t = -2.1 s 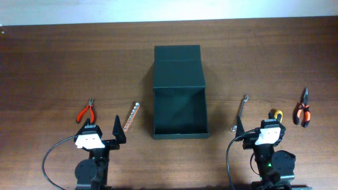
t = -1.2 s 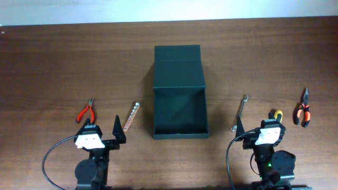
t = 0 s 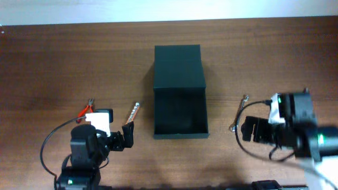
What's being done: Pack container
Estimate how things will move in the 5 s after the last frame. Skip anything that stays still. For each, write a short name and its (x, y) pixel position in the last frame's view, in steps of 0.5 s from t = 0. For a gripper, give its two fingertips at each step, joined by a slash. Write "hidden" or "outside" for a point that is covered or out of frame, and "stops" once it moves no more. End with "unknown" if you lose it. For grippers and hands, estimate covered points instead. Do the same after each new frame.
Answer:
silver wrench: (240, 113) (240, 113) (240, 113) (240, 113) (240, 113) (240, 113) (241, 114) (242, 115) (243, 112) (236, 102) (195, 98)
left gripper: (104, 123)/(131, 122) (99, 116)/(126, 115) (97, 112)/(123, 111) (96, 111)/(123, 110) (96, 111)/(123, 110) (96, 111)/(123, 110) (96, 111)/(123, 109) (96, 111)/(123, 109) (96, 111)/(122, 109) (95, 110)/(122, 109) (94, 110)/(120, 108)
right gripper: (246, 130)/(276, 135) (237, 102)/(266, 108) (232, 104)/(259, 110) (231, 110)/(258, 118) (230, 112)/(259, 122) (233, 114)/(255, 121) (237, 115)/(248, 119) (239, 116)/(246, 118) (239, 114)/(246, 115) (233, 104)/(240, 104) (198, 103)/(201, 98)

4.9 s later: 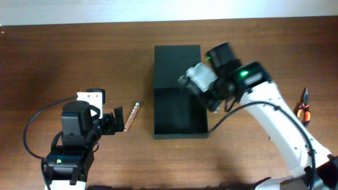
silver wrench: (199, 94) (178, 113) (180, 112) (182, 110) (180, 123) stops
right gripper: (202, 99)/(206, 94) (181, 117)/(183, 111) (182, 115)/(184, 110) (183, 113)/(185, 108) (181, 119)/(187, 107) (186, 97)/(198, 85) (252, 106)/(274, 112) (270, 122)/(297, 135) (271, 116)/(298, 132) (268, 115)/(293, 131) (267, 116)/(290, 132)

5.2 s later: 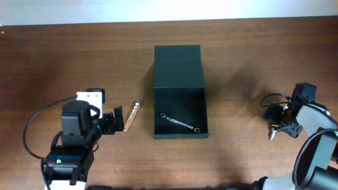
yellow and black screwdriver: (276, 124) (276, 124) (276, 124) (276, 117) (236, 103) (189, 100) (177, 113) (180, 117) stops
right gripper: (266, 117)/(289, 132) (271, 120)/(283, 127) (273, 120)/(281, 126) (273, 113)/(282, 119) (235, 103)/(242, 103) (190, 104)/(194, 98) (178, 116)/(180, 110) (178, 106)/(185, 94) (228, 77)/(245, 73) (295, 68)/(323, 78) (282, 93)/(311, 104)

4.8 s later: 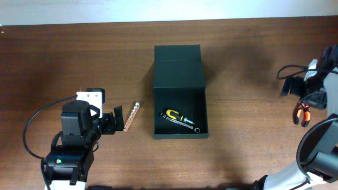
orange and black long-nose pliers: (303, 109) (303, 109) (303, 109) (303, 109) (303, 109) (302, 108) (301, 106) (292, 102) (256, 75) (178, 89) (177, 102)
right gripper: (284, 91)/(313, 102) (280, 96)/(308, 106) (290, 100)/(316, 112) (287, 102)/(312, 115) (287, 105)/(310, 115) (294, 106)/(306, 111) (294, 106)/(306, 110) (285, 102)/(296, 106) (253, 83)/(262, 81) (186, 96)/(191, 89) (184, 108)/(188, 101)

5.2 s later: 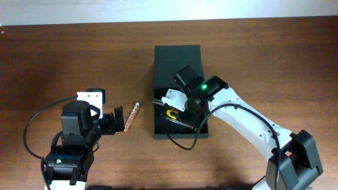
orange and black long-nose pliers: (176, 107) (180, 100) (183, 102) (183, 108) (183, 111) stops
orange socket rail: (132, 117) (132, 117) (132, 117) (132, 117) (132, 117) (132, 117) (132, 117) (132, 117) (131, 116) (130, 115) (137, 100)
left gripper: (94, 109)/(120, 108) (94, 109)/(120, 108) (94, 109)/(120, 108) (94, 109)/(120, 108) (99, 99)/(125, 101) (111, 99)/(134, 104) (119, 108)/(138, 114) (121, 116)/(140, 122) (125, 115)/(136, 119) (127, 114)/(133, 116) (134, 99)/(140, 102)
right gripper: (184, 113)/(187, 106) (185, 107)/(189, 100) (186, 108)/(191, 100) (185, 112)/(193, 100) (225, 74)/(249, 69) (286, 54)/(314, 61) (304, 63)/(330, 72) (296, 69)/(323, 78) stops

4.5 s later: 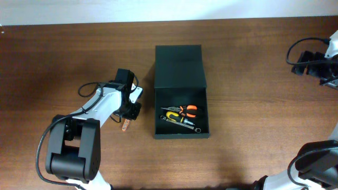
orange socket rail: (129, 116) (137, 101) (152, 95) (179, 103) (179, 109) (182, 107) stops
left gripper: (127, 115)/(133, 117) (133, 100)/(140, 103) (149, 93)/(154, 97) (178, 100)/(179, 106) (179, 106)/(179, 113) (180, 99)/(175, 108) (131, 76)/(143, 84) (71, 90)/(99, 89) (79, 112)/(103, 110) (83, 113)/(106, 110) (87, 113)/(109, 111)

